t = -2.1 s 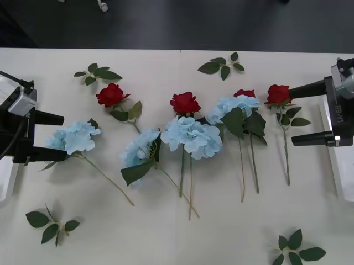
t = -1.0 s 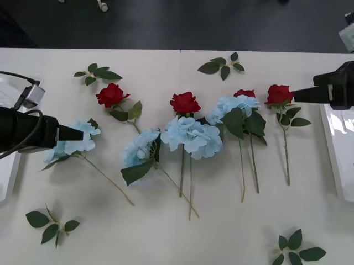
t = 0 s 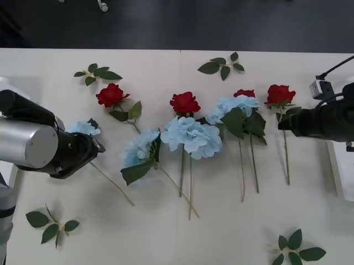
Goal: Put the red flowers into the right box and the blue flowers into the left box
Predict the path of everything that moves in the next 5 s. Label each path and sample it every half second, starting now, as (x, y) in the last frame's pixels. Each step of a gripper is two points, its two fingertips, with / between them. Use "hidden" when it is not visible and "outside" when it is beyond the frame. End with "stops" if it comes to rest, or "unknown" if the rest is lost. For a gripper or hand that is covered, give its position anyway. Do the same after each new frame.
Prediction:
blue hydrangea: (81, 151) (81, 151) (81, 151) (82, 152) (57, 134) (31, 116) (15, 105) hidden hidden hidden (1, 181)
robot's left gripper: (100, 149)/(73, 169) (105, 158)/(79, 177) (111, 164)/(87, 182) (101, 172)/(99, 174) (98, 171)/(98, 171) (64, 141)/(64, 141) (5, 129)/(5, 129) outside outside outside outside
robot's right gripper: (282, 127)/(313, 130) (276, 118)/(305, 123) (271, 130)/(299, 134) (267, 133)/(295, 139) (267, 140)/(294, 144) (280, 142)/(283, 142) (295, 124)/(295, 124) outside outside outside outside

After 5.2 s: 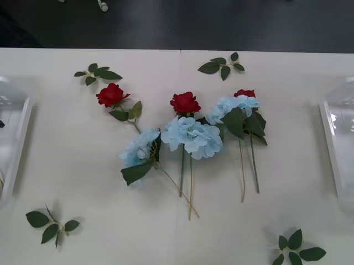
red rose: (124, 113) (124, 113) (124, 113) (124, 113) (124, 113) (124, 113) (124, 113) (124, 113) (119, 101) (110, 78) (106, 53)
blue hydrangea: (150, 164) (150, 164) (150, 164) (150, 164) (150, 164) (150, 164) (150, 164) (150, 164) (145, 161) (142, 158) (143, 155)
robot's left gripper: (0, 126)/outside (30, 105)/(6, 126) (86, 109)/(66, 132) (128, 106)/(105, 126) (138, 108)/(115, 126) (146, 114)/(124, 131) (149, 120)/(126, 136) (142, 125)/(134, 131) (136, 125)/(135, 125) (119, 95)/(119, 95) (115, 77)/(115, 77)
robot's right gripper: outside outside outside (343, 121)/outside (286, 136)/(308, 130) (253, 153)/(274, 144) (233, 153)/(256, 147) (243, 151)/(267, 147) (254, 146)/(280, 144) (239, 153)/(263, 150) (235, 145)/(254, 142)

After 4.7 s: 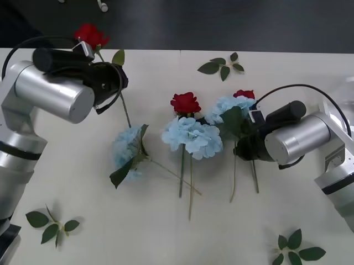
red rose: (105, 64) (107, 45) (114, 40) (108, 51) (110, 58) (123, 58) (145, 55) (168, 52) stops
red rose: (251, 128) (249, 128) (258, 130) (285, 115) (323, 93) (348, 77) hidden hidden hidden hidden (349, 110)
blue hydrangea: (232, 129) (231, 128) (237, 130) (244, 131) (247, 132) stops
robot's left gripper: (117, 82)/(117, 82) (120, 69)/(120, 69) (128, 61)/(128, 61) (119, 90)/(119, 90) (130, 112)/(130, 112) (149, 104)/(149, 104) (179, 102)/(179, 102) stops
robot's right gripper: (236, 152)/(260, 149) (240, 144)/(250, 142) (260, 145)/(261, 145) (293, 128)/(293, 128) (333, 114)/(333, 114) outside outside outside outside outside outside

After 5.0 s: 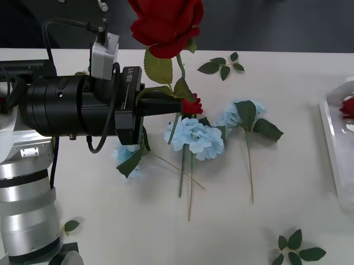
red rose: (168, 52) (168, 52) (168, 53) (168, 53) (168, 53) (168, 53) (168, 53) (168, 53) (167, 53) (169, 53) (179, 49)
robot's left gripper: (180, 102)/(180, 102) (180, 102)/(180, 102) (180, 102)/(180, 102) (180, 102)/(180, 102) (180, 102)/(180, 102) (180, 102)/(180, 102) (180, 102)/(180, 102) (180, 102)/(180, 102) (180, 102)/(180, 102) (181, 106)/(180, 98) (181, 126)/(180, 81)
robot's right gripper: outside outside (326, 82)/(334, 79) (270, 120)/(276, 112) (210, 138)/(214, 130) (185, 141)/(192, 127) (167, 141)/(177, 122) (153, 137)/(164, 119) (154, 129)/(157, 125) (156, 126)/(156, 126) (157, 123)/(157, 123)

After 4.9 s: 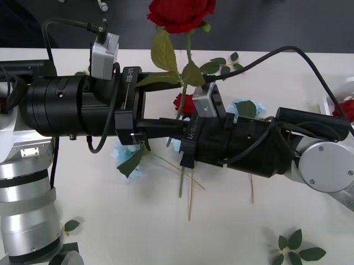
robot's left gripper: (181, 124)/(180, 83) (181, 126)/(180, 81) (178, 132)/(177, 91) (148, 116)/(145, 91) (139, 92)/(125, 91) (159, 103)/(134, 108) (156, 121)/(126, 135) (159, 124)/(132, 150) (163, 140)/(140, 169) (178, 151)/(156, 177) (179, 155)/(158, 179)
robot's right gripper: (157, 123)/(157, 123) (175, 112)/(176, 112) (264, 81)/(264, 80) outside outside outside outside outside outside outside (314, 146)/(327, 141)

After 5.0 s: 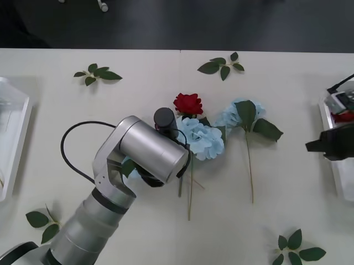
blue hydrangea: (144, 153) (145, 155) (146, 156) (136, 149) (89, 123) (43, 96) (8, 100) (2, 162) (2, 176) stops
blue hydrangea: (247, 132) (247, 132) (247, 132) (247, 132) (247, 132) (247, 132) (246, 132) (247, 120) (256, 83) (250, 60) (240, 49)
robot's left gripper: (179, 155)/(158, 179) (178, 159)/(158, 181) (170, 169)/(168, 171) (167, 163)/(167, 163) (134, 136)/(134, 137) (77, 118)/(76, 119) (10, 115)/(10, 116) outside outside outside outside
robot's right gripper: (314, 146)/(327, 141) (263, 147)/(277, 144) (249, 157)/(264, 157) (244, 157)/(258, 157) (236, 156)/(250, 156) (240, 156)/(254, 156) (245, 154)/(248, 153) (245, 150)/(245, 150) (264, 115)/(264, 115) (267, 89)/(267, 89) (245, 80)/(245, 80)

